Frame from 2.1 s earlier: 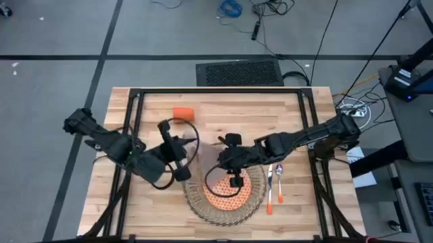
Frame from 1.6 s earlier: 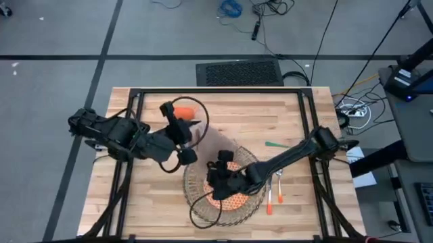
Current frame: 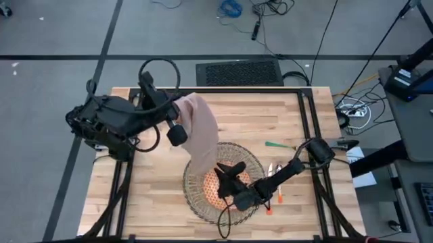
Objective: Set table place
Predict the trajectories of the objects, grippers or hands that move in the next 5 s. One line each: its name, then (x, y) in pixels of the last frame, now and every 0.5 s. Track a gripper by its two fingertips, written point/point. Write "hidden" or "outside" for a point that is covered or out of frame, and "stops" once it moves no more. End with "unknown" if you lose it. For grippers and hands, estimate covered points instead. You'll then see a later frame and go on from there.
pink cloth napkin: (199, 133) (201, 129) (202, 133) (204, 140) (207, 147) (218, 150) (229, 154) (237, 153) (236, 146) (236, 139) (235, 134)
left gripper: (189, 93)/(189, 95) (190, 86)/(190, 88) (192, 94)/(192, 96) (193, 108)/(193, 110) (196, 121)/(196, 122) (202, 128)/(202, 130) (209, 136)/(209, 137) (212, 138)/(212, 139) (210, 131)/(210, 133) (207, 125)/(207, 126) (206, 120)/(205, 122)
right gripper: (217, 163)/(214, 169) (213, 165)/(210, 169) (215, 166)/(211, 169) (218, 166)/(215, 168) (222, 166)/(220, 168) (233, 167)/(231, 168) (245, 168)/(243, 169) (253, 166)/(251, 167) (253, 156)/(252, 158) (254, 146)/(252, 149) (254, 138)/(252, 142)

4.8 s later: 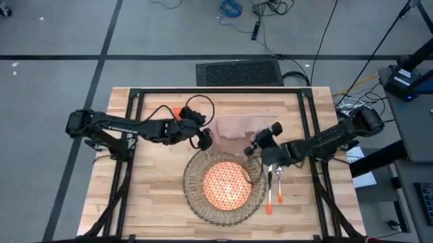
left gripper: (206, 120)/(206, 122) (205, 121)/(205, 123) (205, 121)/(205, 124) (204, 126)/(203, 131) (201, 133)/(200, 141) (195, 137)/(199, 147) (190, 143)/(200, 147) (189, 146)/(201, 146) (189, 145)/(200, 145) (190, 144)/(196, 145) (193, 144)/(195, 145)
right gripper: (254, 140)/(253, 142) (253, 135)/(251, 140) (252, 130)/(249, 138) (251, 128)/(247, 139) (250, 127)/(247, 141) (250, 125)/(246, 143) (249, 124)/(245, 144) (249, 124)/(244, 144) (249, 125)/(243, 146) (247, 128)/(240, 149) (240, 138)/(237, 153)

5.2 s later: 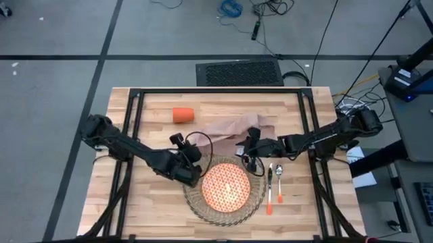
pink cloth napkin: (233, 136) (232, 139) (230, 141) (228, 140) (227, 139) (224, 139) (220, 139) (218, 137) (216, 137) (216, 135) (220, 130)
left gripper: (195, 144)/(196, 144) (204, 144)/(205, 145) (204, 137)/(204, 139) (201, 131)/(201, 133) (196, 126)/(197, 127) (192, 119)/(192, 120) (189, 111)/(189, 113) (185, 104)/(186, 106) (181, 99)/(182, 101) (178, 96)/(179, 98) (172, 92)/(173, 93)
right gripper: (236, 144)/(235, 155) (228, 142)/(227, 153) (222, 143)/(219, 153) (222, 142)/(218, 150) (224, 141)/(222, 146) (231, 137)/(230, 140) (239, 135)/(238, 137) (242, 137)/(242, 138) (244, 139)/(244, 140) (247, 141)/(247, 142) (260, 129)/(260, 130)

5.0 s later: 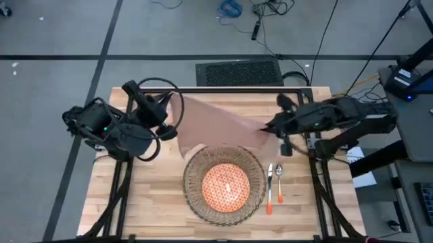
pink cloth napkin: (220, 130) (226, 137) (224, 146) (227, 148) (230, 153) (232, 155) (234, 154) (237, 153) (239, 152) stops
left gripper: (172, 92)/(173, 93) (171, 105)/(171, 106) (169, 113)/(170, 115) (172, 115)/(173, 117) (172, 122)/(172, 124) (176, 117)/(176, 119) (186, 115)/(186, 117) (198, 121)/(198, 122) (208, 125)/(208, 126) stops
right gripper: (260, 129)/(260, 130) (266, 147)/(267, 149) (271, 150)/(272, 151) (272, 151)/(272, 152) (276, 159)/(277, 160) (276, 144)/(276, 146) (272, 131)/(272, 132) (268, 126)/(269, 127) (264, 123)/(266, 123) (261, 121)/(266, 123) (258, 120)/(266, 122)

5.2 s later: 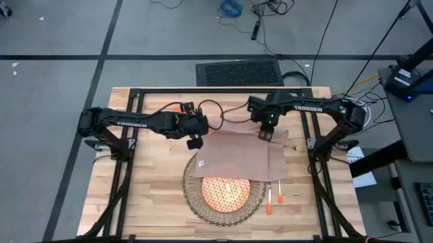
left gripper: (208, 126)/(208, 127) (208, 126)/(208, 127) (208, 126)/(208, 127) (207, 126)/(207, 127) (207, 126)/(207, 128) (207, 126)/(207, 128) (207, 126)/(207, 128) (207, 126)/(207, 128) (207, 126)/(207, 128) (205, 122)/(205, 123) (203, 113)/(203, 115)
right gripper: (257, 119)/(267, 122) (255, 124)/(265, 128) (256, 125)/(265, 130) (257, 121)/(266, 127) (259, 121)/(268, 126) (261, 122)/(267, 126) (262, 122)/(266, 125) (263, 122)/(265, 124) (265, 122)/(267, 124) (275, 119)/(276, 121) (277, 113)/(278, 114)

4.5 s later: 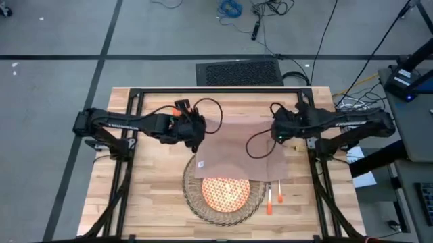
left gripper: (205, 122)/(205, 123) (203, 113)/(203, 115) (201, 129)/(201, 130) (200, 143)/(200, 145) (203, 155)/(203, 157) (205, 167)/(205, 169) (203, 171)/(203, 172) (200, 175)/(200, 176) stops
right gripper: (275, 119)/(276, 121) (277, 113)/(278, 114) (279, 130)/(280, 132) (280, 146)/(281, 148) (279, 157)/(280, 158) (279, 167)/(279, 168) (279, 170)/(280, 172) (280, 174)/(281, 175) (280, 174)/(281, 176) stops

